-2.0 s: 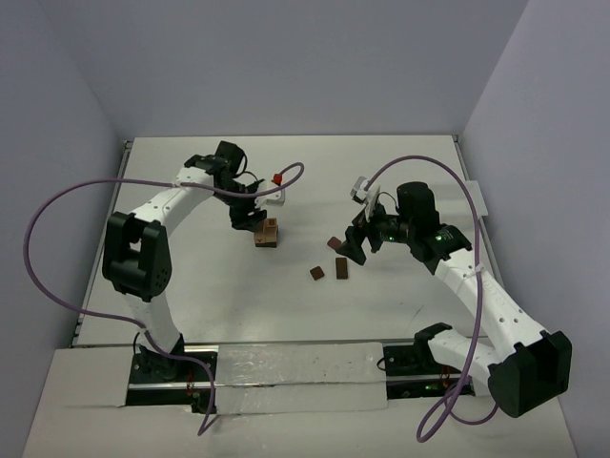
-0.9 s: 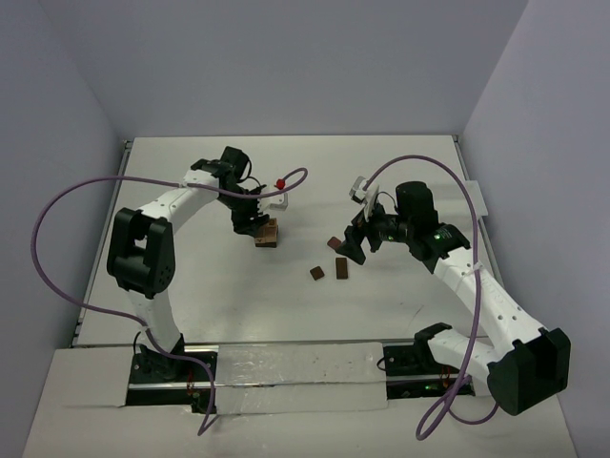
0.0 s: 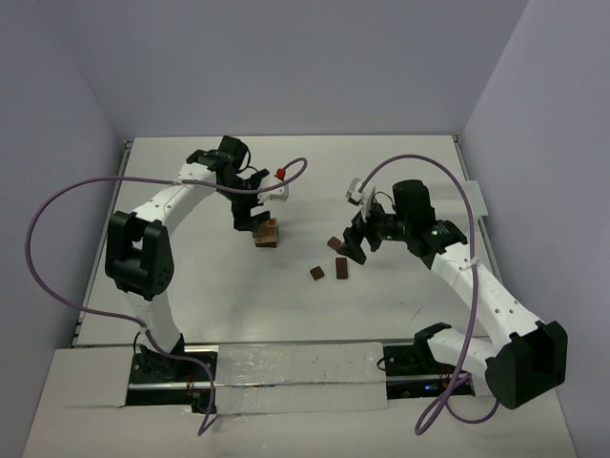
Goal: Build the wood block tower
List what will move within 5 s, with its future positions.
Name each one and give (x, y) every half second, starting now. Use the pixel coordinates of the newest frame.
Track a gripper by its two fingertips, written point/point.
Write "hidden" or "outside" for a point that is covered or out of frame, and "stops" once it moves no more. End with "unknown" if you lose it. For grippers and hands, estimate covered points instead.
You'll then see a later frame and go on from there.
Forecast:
robot's left gripper: (258, 203)/(258, 231) (225, 185)/(236, 222) (214, 204)/(232, 233) (216, 200)/(234, 227) (217, 202)/(235, 228) (221, 204)/(238, 229) (220, 204)/(238, 227) (220, 203)/(237, 226) (209, 197)/(228, 217) stops
robot's right gripper: (337, 249)/(351, 222) (357, 269)/(360, 240) (350, 279)/(347, 251) (346, 286)/(342, 258) (342, 280)/(340, 261) (316, 232)/(314, 211) (287, 233)/(286, 214) (274, 232)/(274, 213) (272, 236)/(272, 218) stops

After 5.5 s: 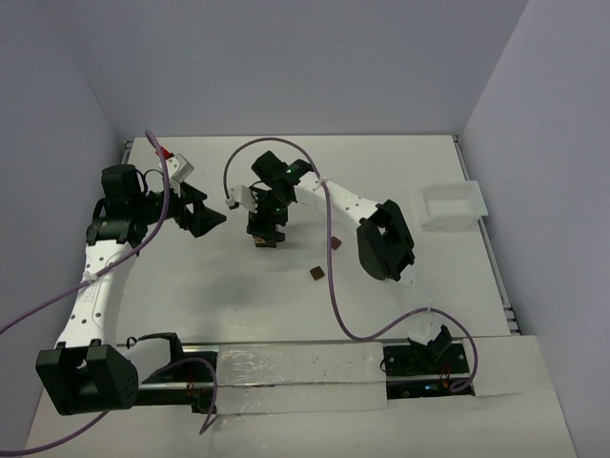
robot's left gripper: (207, 196)/(226, 216) (205, 190)/(225, 210) (203, 186)/(223, 207) (203, 187)/(223, 208) (203, 188)/(223, 208) (203, 190)/(223, 210) (195, 188)/(215, 204) (190, 183)/(208, 197) stops
robot's right gripper: (269, 244)/(269, 218) (268, 225)/(269, 194) (332, 266)/(327, 243) (328, 274)/(321, 257) (323, 281)/(315, 266) (317, 278)/(313, 269) (271, 211)/(269, 200) (273, 228)/(272, 218) (269, 230)/(268, 221) (267, 229)/(266, 219) (264, 230)/(263, 220)

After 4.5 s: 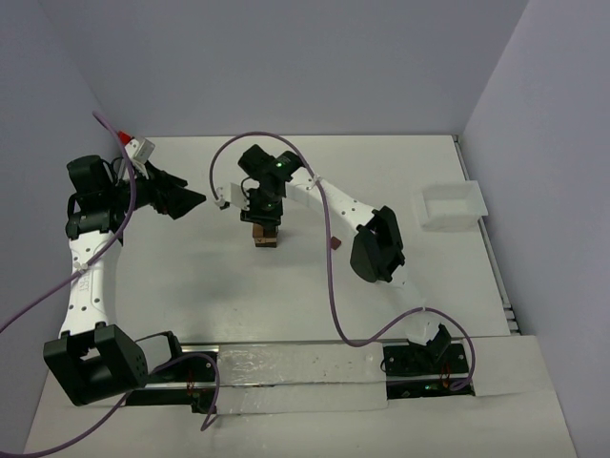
robot's right gripper: (267, 229)/(266, 219) (264, 230)/(263, 220) (263, 230)/(263, 220) (261, 238)/(260, 214) (277, 199)/(280, 173) (339, 253)/(345, 238) (331, 243)/(338, 230) (330, 246)/(337, 234) (332, 246)/(336, 238) (290, 188)/(293, 178) (257, 220)/(258, 210)

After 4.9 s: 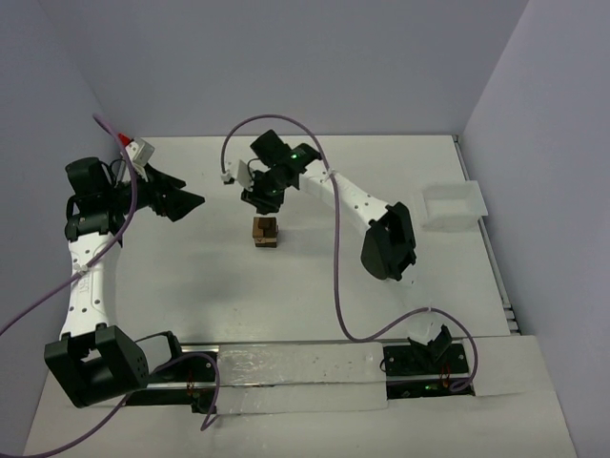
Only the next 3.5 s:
robot's left gripper: (186, 182)/(203, 197) (184, 182)/(202, 197) (184, 182)/(202, 196) (184, 182)/(202, 196) (184, 182)/(202, 196) (184, 182)/(202, 196) (184, 182)/(202, 195) (160, 173)/(186, 176)
robot's right gripper: (262, 213)/(263, 203) (260, 221)/(261, 212) (263, 225)/(263, 215) (265, 224)/(265, 215) (264, 225)/(264, 215) (264, 226)/(265, 215) (262, 235)/(264, 207) (265, 192)/(276, 160)

